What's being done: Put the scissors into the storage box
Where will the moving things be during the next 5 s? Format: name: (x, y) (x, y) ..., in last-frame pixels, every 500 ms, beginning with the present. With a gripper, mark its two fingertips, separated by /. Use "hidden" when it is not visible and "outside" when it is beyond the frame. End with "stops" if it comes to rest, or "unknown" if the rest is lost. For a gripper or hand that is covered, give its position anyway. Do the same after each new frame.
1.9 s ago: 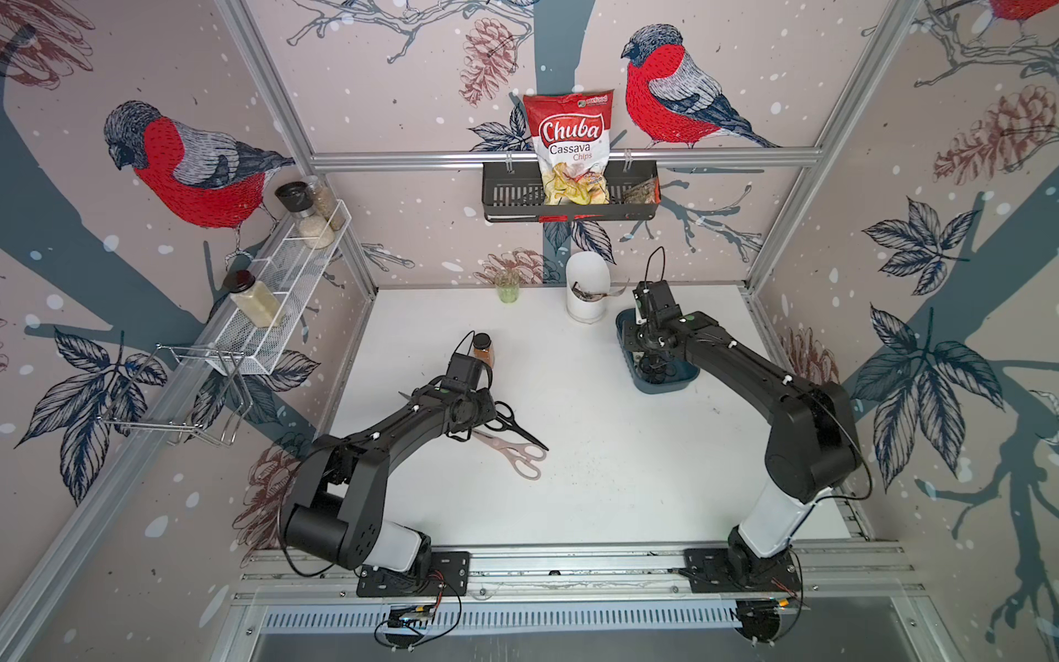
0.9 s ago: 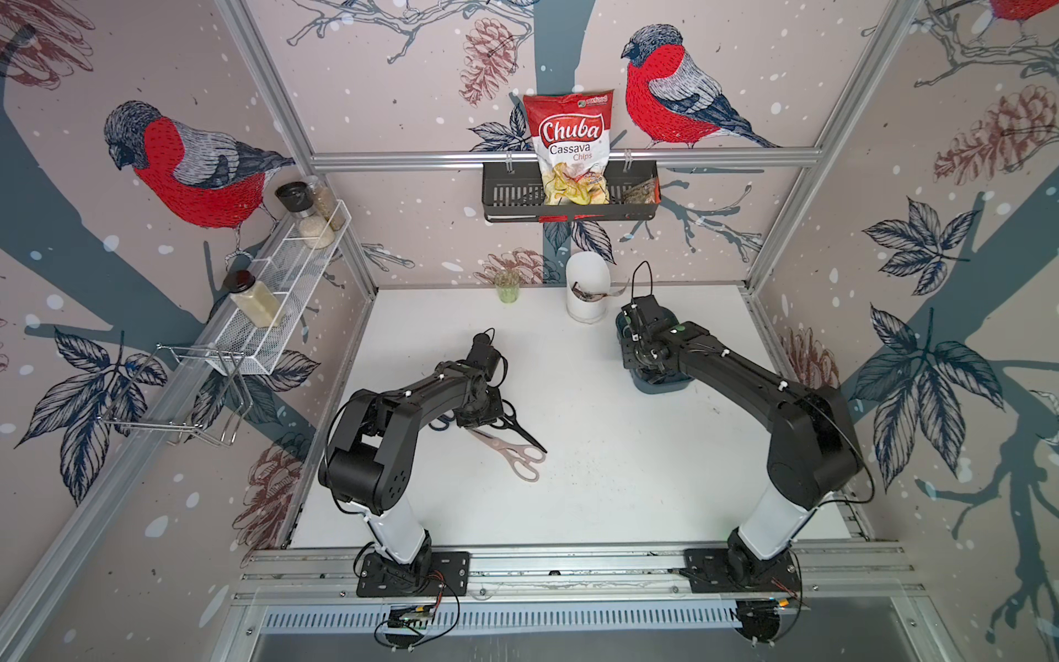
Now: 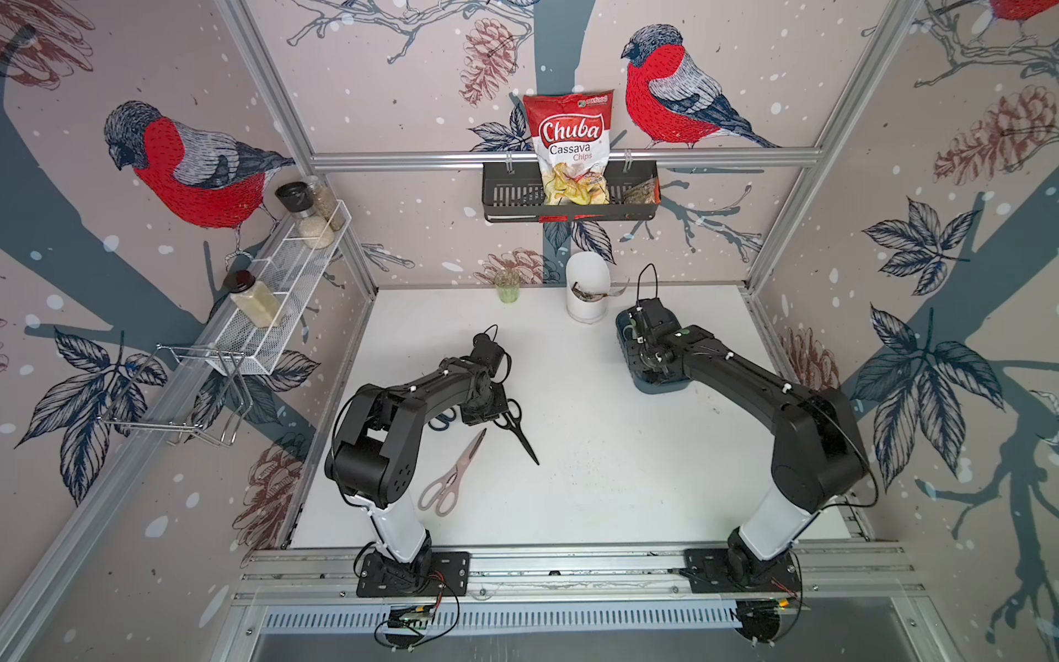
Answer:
black scissors: (515, 427) (529, 414) (542, 406) (547, 407) (549, 406) (556, 401) (605, 366) (634, 357) (652, 352) stops
robot's left gripper: (493, 416)/(495, 416) (507, 396)/(509, 395) (519, 396)/(520, 396) (523, 396)/(525, 396) (525, 396)/(526, 395) (518, 394)/(529, 389) (490, 400)/(502, 393) (487, 413)/(498, 406) (484, 411)/(495, 404) (473, 424)/(485, 416) (446, 464)/(457, 455)
robot's right gripper: (637, 355)/(649, 353) (611, 366)/(624, 365) (553, 398)/(563, 395) (543, 396)/(551, 394) (543, 393)/(545, 393) (550, 387)/(552, 387) (613, 347)/(615, 348) (663, 323)/(665, 324) (639, 333)/(642, 334) (646, 333)/(657, 336) (628, 342)/(643, 342)

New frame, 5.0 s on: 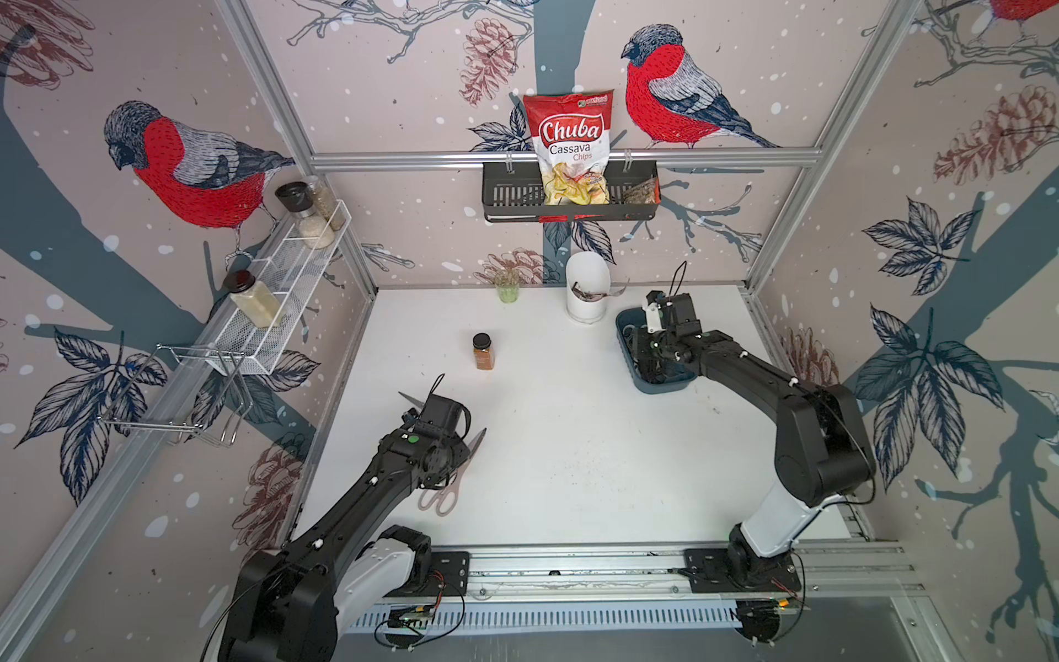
pink scissors: (450, 477) (450, 477) (460, 475) (490, 462) (493, 457) (495, 455) (495, 455) (494, 453) (497, 442) (517, 436) (559, 388)
robot's left gripper: (446, 464)/(457, 455) (440, 502)/(450, 491) (471, 495)/(480, 486) (513, 458)/(521, 450) (527, 421)/(538, 412) (467, 407)/(477, 396) (435, 409)/(443, 397) (431, 420)/(438, 407) (432, 419)/(439, 406) (432, 420)/(439, 407) (444, 421)/(451, 408)
robot's right gripper: (629, 342)/(643, 342) (626, 346)/(640, 346) (627, 349)/(641, 349) (627, 348)/(642, 348) (606, 351)/(620, 350) (550, 399)/(563, 391) (520, 443)/(532, 429) (519, 449)/(527, 437) (526, 437)/(526, 437) (543, 438)/(544, 436) (580, 405)/(581, 404)

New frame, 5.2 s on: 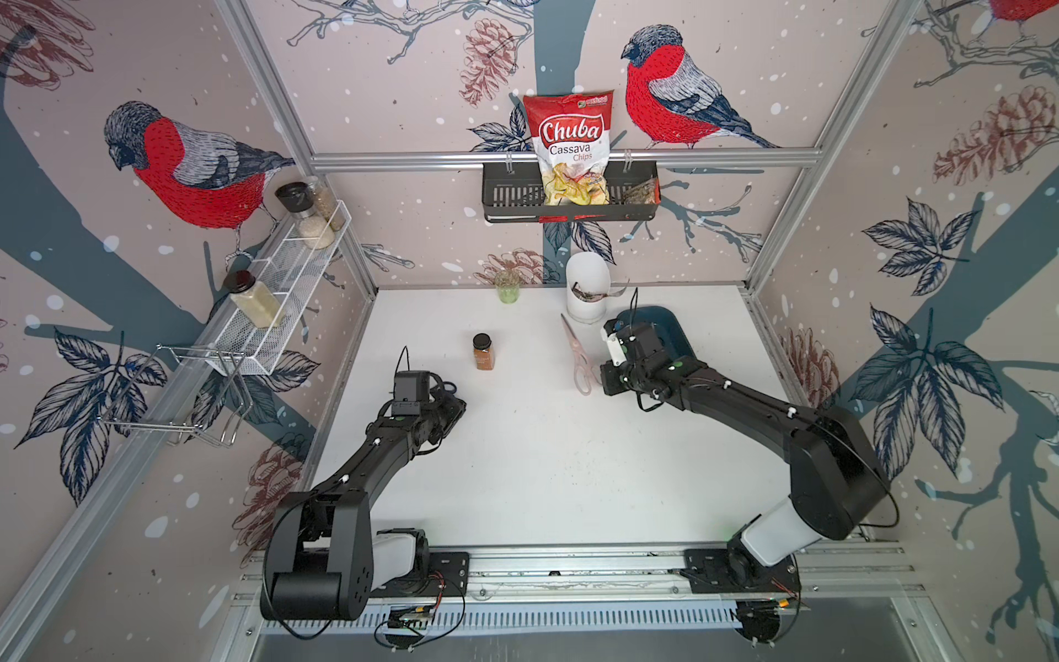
pink scissors: (581, 357) (650, 341) (650, 356) (650, 356) hidden hidden hidden hidden hidden (650, 356) (650, 356)
blue-handled scissors: (430, 396) (430, 396) (430, 396) (430, 396) (430, 396) (430, 396) (430, 396) (432, 394) (443, 404) (477, 415) (525, 407)
white utensil cup: (587, 288) (601, 296) (592, 309) stops
robot's left gripper: (456, 415)/(465, 403) (456, 412)/(465, 402) (449, 412)/(459, 401) (426, 406)/(436, 394) (422, 408)/(431, 399) (433, 412)/(441, 405) (435, 406)/(442, 400) (437, 402)/(439, 401) (437, 408)/(439, 406) (480, 429)/(482, 427) (527, 414)/(529, 413)
robot's right gripper: (603, 372)/(604, 372) (669, 353)/(670, 353) (668, 357)/(668, 357) (653, 342)/(654, 342) (616, 351)/(617, 351) (615, 347)/(617, 347) (619, 348)/(622, 348) (620, 349)/(623, 349) (613, 358)/(620, 358) (598, 375)/(607, 377) (568, 405)/(576, 407)

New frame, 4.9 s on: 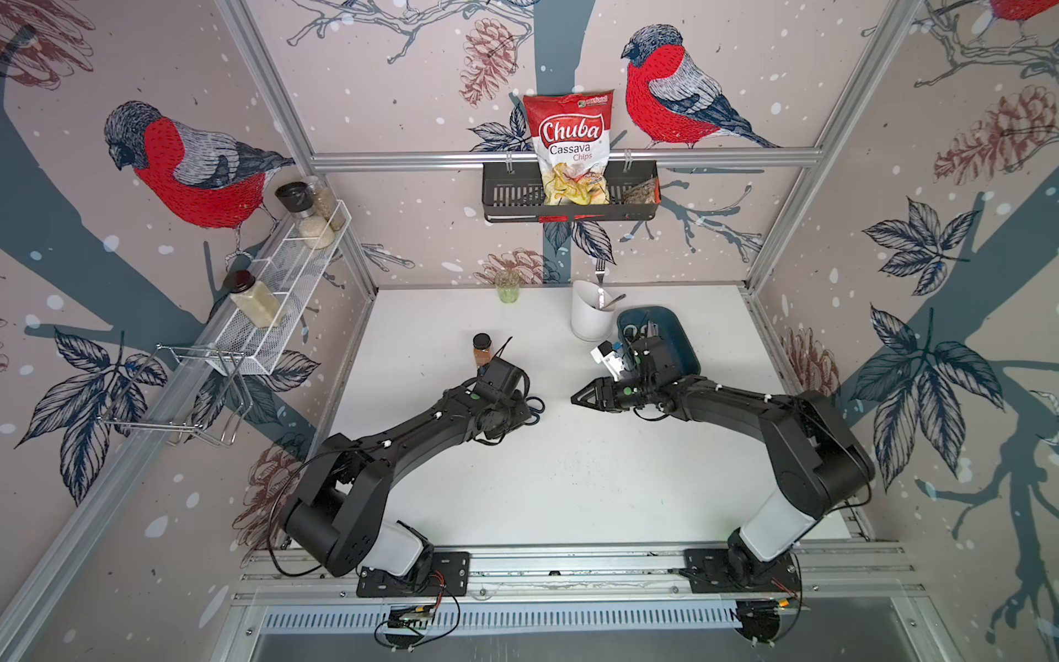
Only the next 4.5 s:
blue-handled scissors: (518, 409) (540, 404) (544, 404) (582, 391) (653, 367) stops
robot's left gripper: (518, 417)/(520, 416) (545, 414)/(547, 413) (546, 414)/(549, 413) (531, 408)/(542, 402) (505, 406)/(515, 399) (502, 407)/(512, 400) (481, 405)/(492, 396) (410, 395)/(433, 379) (403, 386)/(429, 379) (396, 382)/(436, 371)
robot's right gripper: (572, 400)/(581, 401) (563, 403)/(569, 405) (568, 403)/(569, 403) (596, 383)/(597, 383) (674, 365)/(676, 367) (677, 367)/(679, 369) (672, 353)/(681, 361) (718, 366)/(736, 375) (708, 381)/(730, 386) (710, 365)/(750, 376)

